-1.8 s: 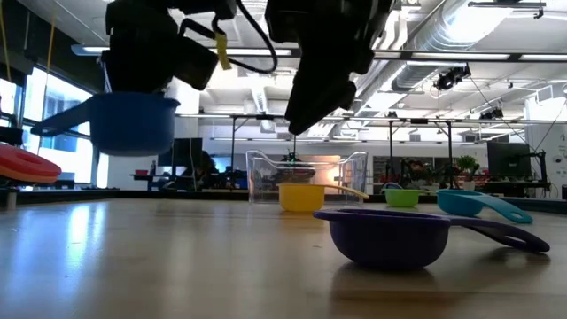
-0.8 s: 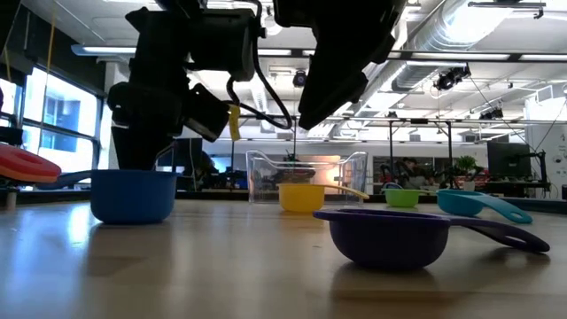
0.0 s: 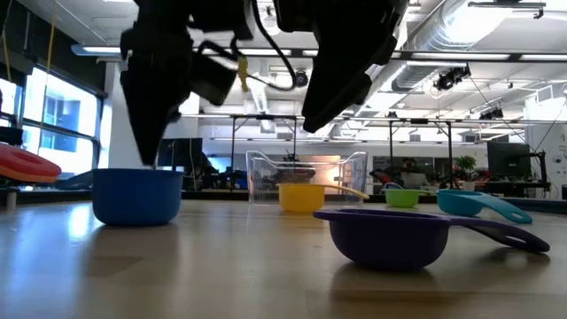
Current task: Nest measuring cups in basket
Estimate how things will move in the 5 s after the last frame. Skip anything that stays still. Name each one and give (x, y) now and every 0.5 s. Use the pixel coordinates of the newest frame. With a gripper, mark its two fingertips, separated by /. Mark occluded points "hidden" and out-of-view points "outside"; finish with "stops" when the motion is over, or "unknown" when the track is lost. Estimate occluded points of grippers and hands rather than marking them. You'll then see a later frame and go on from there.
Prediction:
robot's left gripper: (149, 166)/(148, 164) (124, 102)/(122, 96) (80, 56)/(73, 48) (69, 55)/(59, 46) (85, 44)/(79, 36) (93, 43)/(88, 36) (93, 43)/(88, 36) (102, 45)/(98, 39) (102, 45)/(98, 39) (103, 45)/(99, 39) (106, 46)/(102, 39)
robot's right gripper: (307, 120)/(308, 132) (281, 112)/(290, 125) (218, 68)/(226, 84) (200, 40)/(201, 57) outside/(193, 13) (194, 82)/(185, 86) (176, 131)/(162, 126) (149, 78)/(137, 75) (155, 143)/(141, 138) (163, 161)/(149, 155) (161, 194)/(149, 185)

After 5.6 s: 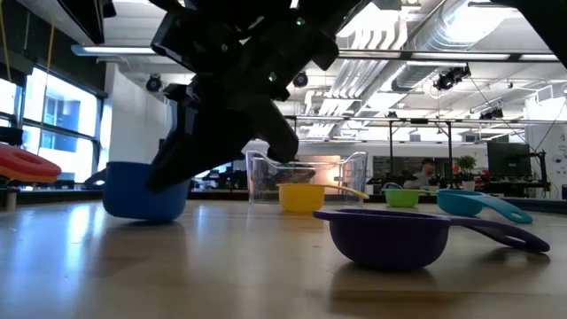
blue measuring cup: (143, 191) (166, 173) (187, 141) (205, 100) (224, 58) (228, 63) (231, 68) (234, 71) (237, 68) (242, 38) (239, 27)
orange measuring cup: (21, 165) (21, 165) (21, 165) (21, 165) (21, 165) (72, 175) (122, 186) (138, 188) (144, 188) stops
robot's left gripper: (101, 43)/(97, 36) (37, 37)/(28, 27) outside outside outside outside (57, 196)/(47, 191) (99, 192)/(90, 188) outside outside outside
robot's right gripper: (152, 190)/(150, 188) (161, 173)/(161, 172) (188, 133)/(188, 132) (206, 86)/(206, 85) (214, 43)/(214, 43) (215, 45)/(216, 45) (221, 54)/(221, 54) (227, 63)/(227, 63) (220, 46)/(222, 47) outside outside/(221, 2)

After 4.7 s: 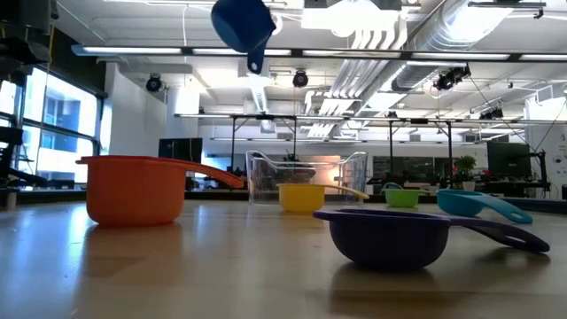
blue measuring cup: (244, 27) (235, 27) (227, 27) (198, 94) (149, 127) (145, 149) (141, 174) (140, 179) stops
robot's left gripper: outside outside (10, 92)/outside (22, 81)/(13, 78) (22, 81)/(13, 78) (22, 81)/(13, 78) (22, 81)/(13, 77) (65, 75)/(60, 73) (74, 116)/(68, 115) (93, 151)/(86, 152) (122, 171)/(117, 171)
robot's right gripper: outside outside (209, 1)/(210, 3) (172, 69)/(174, 70) (118, 104)/(121, 105) (117, 117)/(126, 118) (116, 84)/(133, 88) (179, 117)/(185, 114) (258, 138)/(256, 138) (280, 185)/(273, 182) (248, 185)/(243, 183)

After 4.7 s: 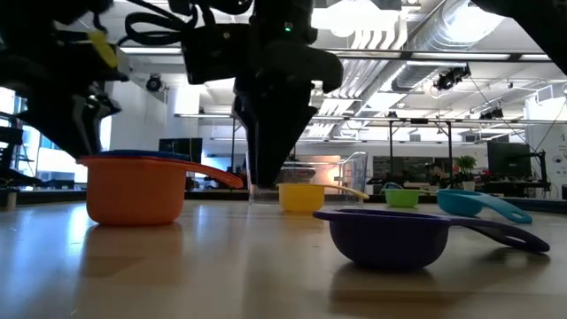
robot's left gripper: (100, 165)/(93, 165) (129, 171)/(125, 170) (139, 191)/(134, 190) (158, 198)/(153, 199) (174, 189)/(169, 189) (173, 186)/(167, 186) (159, 193)/(153, 193) (134, 171)/(130, 170) (117, 164)/(114, 161) stops
robot's right gripper: (264, 188)/(258, 185) (237, 183)/(233, 181) (227, 182)/(226, 180) (221, 181)/(222, 179) (201, 174)/(204, 172) (200, 173)/(202, 170) (237, 173)/(237, 168) (294, 208)/(292, 200) (318, 160)/(320, 157) (295, 149)/(299, 149) (287, 171)/(290, 170)

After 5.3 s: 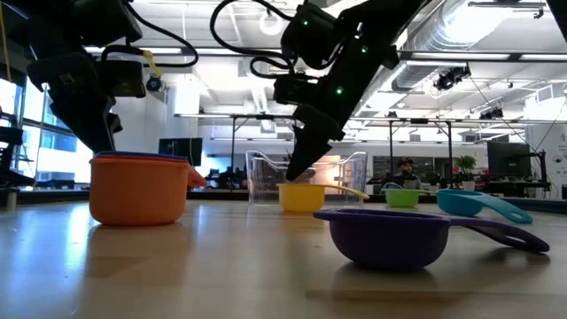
yellow measuring cup: (308, 197) (308, 197) (306, 195) (284, 181) (231, 132) (194, 59) (162, 79) (154, 127) (150, 151) (141, 163) (139, 167)
robot's right gripper: (288, 180)/(291, 178) (290, 195)/(293, 192) (289, 190)/(289, 190) (268, 175)/(268, 175) (227, 127)/(227, 127) (212, 39)/(212, 39) (185, 79)/(185, 79) (173, 127)/(173, 127) (174, 136)/(169, 132) (158, 132)/(151, 123) (182, 154)/(177, 145)

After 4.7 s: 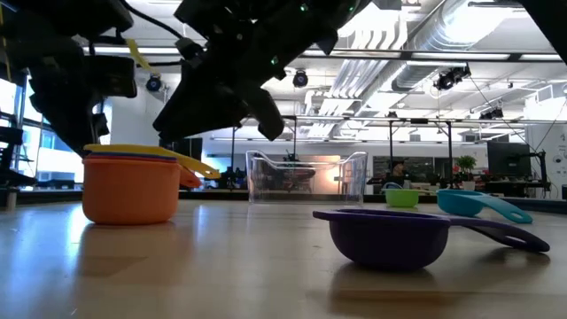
blue measuring cup: (134, 180) (136, 180) (139, 181) (140, 181) (140, 181) (144, 181) stops
orange measuring cup: (134, 189) (136, 188) (139, 187) (140, 186) (140, 187) (144, 187) stops
robot's left gripper: (96, 165)/(93, 160) (125, 170)/(122, 167) (134, 183)/(131, 181) (116, 188)/(113, 186) (115, 182)/(109, 179) (119, 180)/(113, 177) (119, 180)/(114, 177) (119, 180)/(114, 177) (115, 170)/(110, 167) (114, 147)/(110, 142) (113, 147)/(109, 142)
robot's right gripper: (161, 138)/(156, 130) (195, 157)/(189, 149) (195, 140)/(191, 134) (171, 112)/(173, 115) (149, 120)/(157, 126) (189, 184)/(194, 182) (197, 184)/(202, 182) (209, 172)/(213, 171) (284, 188)/(284, 184) (346, 192)/(345, 187) (379, 155)/(381, 153)

